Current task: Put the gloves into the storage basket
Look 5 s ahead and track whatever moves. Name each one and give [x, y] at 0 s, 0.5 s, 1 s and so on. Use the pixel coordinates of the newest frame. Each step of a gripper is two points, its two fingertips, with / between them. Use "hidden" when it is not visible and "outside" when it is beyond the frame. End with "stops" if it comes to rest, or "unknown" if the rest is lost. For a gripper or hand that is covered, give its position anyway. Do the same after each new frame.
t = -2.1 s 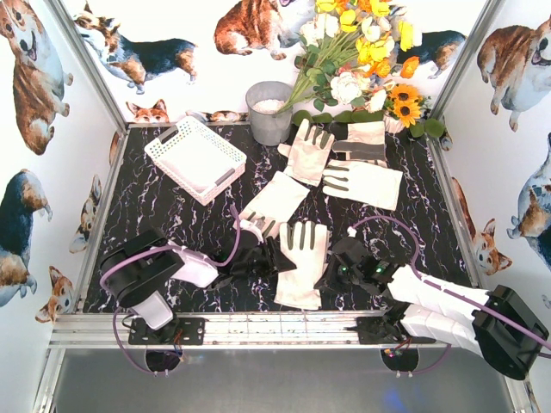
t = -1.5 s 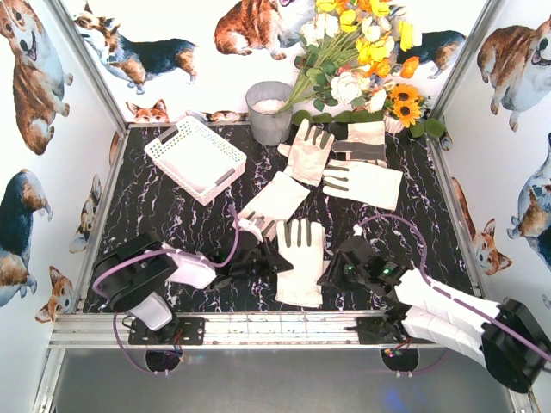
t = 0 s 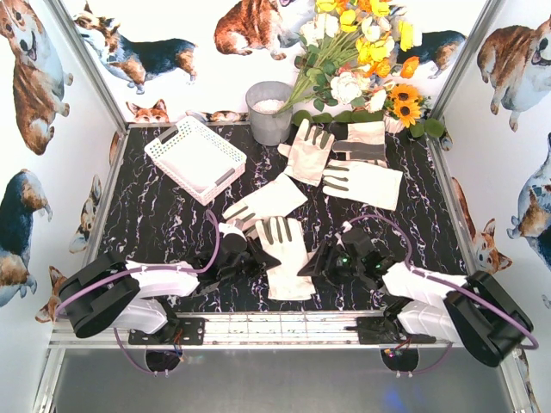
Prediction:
stacked pair of cream work gloves: [287, 259] [286, 260] [286, 260] [287, 259] [288, 257] [288, 255] [288, 253] [289, 254] [291, 256] [293, 259] [293, 245]
robot's left gripper: [280, 262]/[280, 262] [280, 263]/[280, 263] [268, 271]/[278, 263] [261, 282]/[276, 268] [272, 283]/[284, 267] [279, 275]/[290, 259] [280, 265]/[285, 256] [283, 263]/[289, 255] [287, 258]/[292, 250] [289, 252]/[291, 249] [290, 244]/[290, 244]
robot's right gripper: [300, 274]/[310, 282] [298, 277]/[304, 281] [304, 282]/[304, 282] [304, 270]/[304, 270] [302, 265]/[302, 265] [301, 264]/[301, 264] [302, 264]/[302, 264] [301, 269]/[301, 269] [302, 273]/[302, 273] [306, 281]/[306, 281] [311, 271]/[311, 271]

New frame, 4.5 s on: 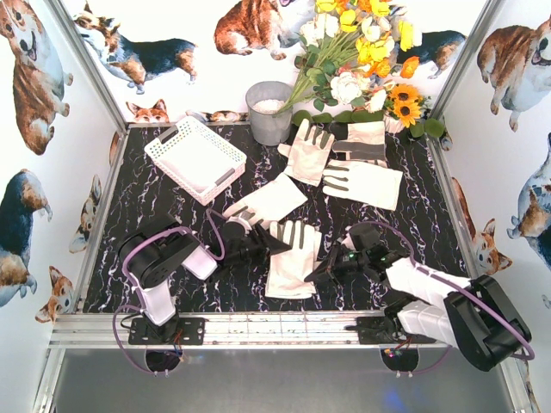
stacked pair of cream work gloves: [293, 260] [293, 246] [280, 218] [252, 191] [227, 169] [215, 149] [212, 148] [204, 151] [201, 153] [200, 155] [197, 169]
robot's left gripper: [289, 252]/[291, 248] [290, 245]/[290, 245] [279, 206]/[279, 206] [240, 181]/[240, 181] [219, 161]/[219, 161] [211, 138]/[211, 138] [200, 140]/[200, 140] [193, 143]/[193, 143] [189, 146]/[189, 146] [185, 152]/[185, 152] [186, 170]/[186, 170]
robot's right gripper: [306, 281]/[306, 281] [310, 273]/[310, 273] [304, 231]/[304, 231] [273, 202]/[273, 202] [251, 181]/[251, 181] [246, 181]/[266, 182] [264, 193]/[285, 193] [274, 200]/[296, 200] [274, 201]/[296, 201] [274, 201]/[296, 201] [279, 203]/[300, 204]

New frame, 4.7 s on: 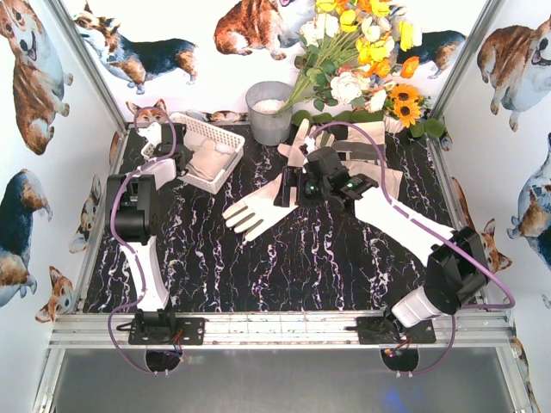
stacked pair of cream work gloves: [199, 157] [196, 176] [195, 184] [194, 186] stops
cream work glove with grey band: [265, 206] [265, 206] [265, 206] [265, 206] [265, 206] [265, 206] [265, 206] [265, 206] [265, 206] [259, 211] [268, 220]
white perforated storage basket: [194, 152] [196, 169] [196, 178] [194, 180] stops
robot's left gripper: [185, 155]/[185, 155] [185, 175]/[185, 175] [189, 181]/[189, 181] [179, 185]/[194, 173] [162, 171]/[182, 160] [186, 174]/[208, 167] [144, 203]/[175, 194] [130, 222]/[162, 211] [129, 223]/[161, 211] [135, 220]/[165, 211] [181, 213]/[205, 211]
robot's right gripper: [275, 202]/[296, 202] [280, 204]/[301, 205] [285, 207]/[307, 208] [288, 209]/[310, 209] [291, 207]/[313, 207] [306, 209]/[330, 207] [315, 210]/[335, 205] [299, 198]/[315, 195] [292, 193]/[304, 190] [288, 191]/[288, 191] [290, 191]/[290, 191]

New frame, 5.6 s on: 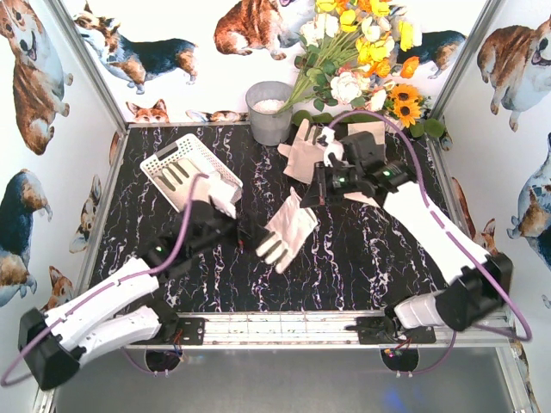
cream work glove with grey band: [288, 231] [293, 234] [293, 238] [289, 243] [283, 241] [277, 239] [272, 245] [269, 256] stops
robot's left gripper: [246, 218]/[268, 229] [273, 222]/[299, 238] [257, 193]/[279, 215] [287, 210]/[296, 235] [296, 228]/[297, 233] [276, 214]/[276, 214] [275, 220]/[275, 220] [283, 266]/[290, 283] [265, 253]/[284, 260] [255, 254]/[271, 252] [249, 264]/[265, 262]
robot's right gripper: [300, 205]/[300, 205] [302, 205]/[302, 205] [299, 211]/[299, 211] [304, 228]/[304, 228] [304, 230]/[304, 230] [306, 220]/[314, 216] [317, 217]/[326, 216] [314, 234]/[327, 238] [303, 259]/[315, 261] [301, 260]/[313, 262] [295, 263]/[308, 265]

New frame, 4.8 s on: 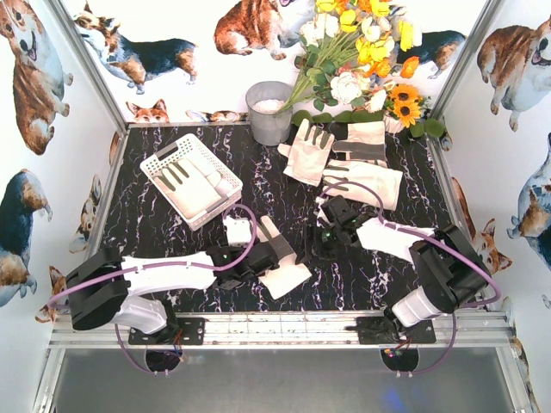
cream work glove with grey band: [271, 258] [265, 255] [250, 260] [240, 264] [240, 265] [244, 260] [252, 256] [254, 257] stops
robot's left gripper: [245, 266]/[258, 264] [250, 256]/[263, 254] [243, 260]/[247, 259] [230, 264]/[230, 264] [231, 265]/[231, 265] [231, 258]/[231, 258] [222, 264]/[222, 264] [216, 266]/[223, 262] [205, 241]/[232, 232] [169, 215]/[198, 206] [160, 216]/[191, 211]
robot's right gripper: [297, 262]/[309, 265] [294, 265]/[304, 267] [294, 270]/[301, 271] [282, 273]/[288, 273] [243, 262]/[247, 262] [252, 257]/[256, 257] [260, 255]/[264, 255] [263, 259]/[274, 259] [296, 224]/[316, 222] [322, 195]/[342, 193] [288, 181]/[309, 174]

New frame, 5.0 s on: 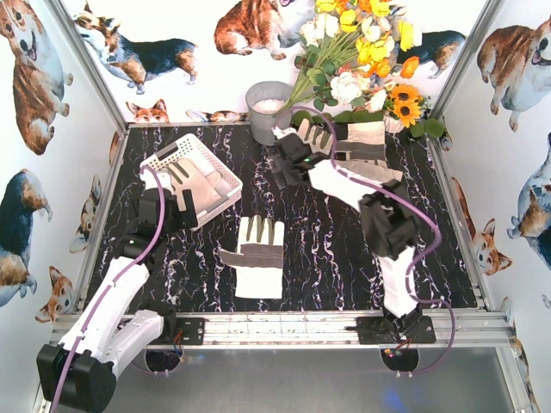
cream work glove with grey band: [307, 153] [309, 152] [305, 147] [299, 143] [317, 209] [312, 234] [314, 236] [315, 236] [317, 236] [316, 243] [317, 256]
robot's left gripper: [160, 215]/[191, 210] [161, 214]/[192, 210] [163, 212]/[194, 209] [166, 209]/[197, 206] [171, 207]/[202, 206] [224, 220]/[248, 226] [284, 245]/[298, 246] [304, 238]/[313, 238] [312, 243]/[318, 242] [309, 250]/[313, 250] [304, 272]/[307, 273]
robot's right gripper: [286, 180]/[307, 173] [288, 175]/[304, 167] [293, 166]/[293, 166] [304, 139]/[304, 139] [325, 214]/[325, 214] [319, 245]/[336, 253] [324, 242]/[350, 244] [317, 228]/[340, 230] [332, 223]/[342, 225] [342, 236]/[342, 236] [348, 252]/[351, 253]

